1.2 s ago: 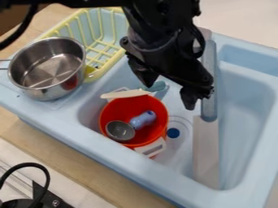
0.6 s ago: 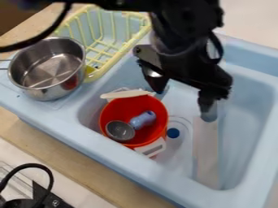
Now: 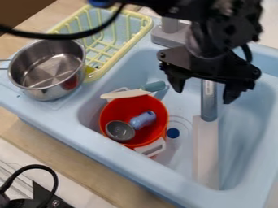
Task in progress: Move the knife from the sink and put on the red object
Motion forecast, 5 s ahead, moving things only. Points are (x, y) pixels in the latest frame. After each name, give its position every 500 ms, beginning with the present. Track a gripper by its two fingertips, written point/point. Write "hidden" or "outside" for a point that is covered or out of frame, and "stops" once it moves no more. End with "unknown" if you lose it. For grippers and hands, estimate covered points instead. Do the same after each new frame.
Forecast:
large knife with blue handle: (208, 121) (208, 121) (208, 121) (197, 114) (191, 107) (191, 98) (169, 85) (151, 55) (133, 43) (126, 35) (125, 30)
black robot gripper: (179, 92)/(227, 103) (185, 107)/(230, 117) (192, 110)/(231, 119) (186, 103)/(216, 108) (180, 95)/(206, 97) (177, 86)/(202, 85) (150, 78)/(176, 71) (132, 52)/(155, 44) (116, 43)/(136, 34) (110, 39)/(130, 29) (109, 36)/(129, 25)

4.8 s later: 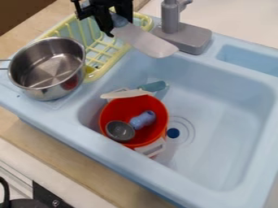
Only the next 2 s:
large knife with blue handle: (126, 31) (124, 32) (119, 43) (102, 51) (96, 53)
black robot gripper: (110, 36)/(130, 26) (108, 36)/(128, 26) (109, 43)/(132, 32) (102, 46)/(134, 33) (88, 47)/(123, 38)

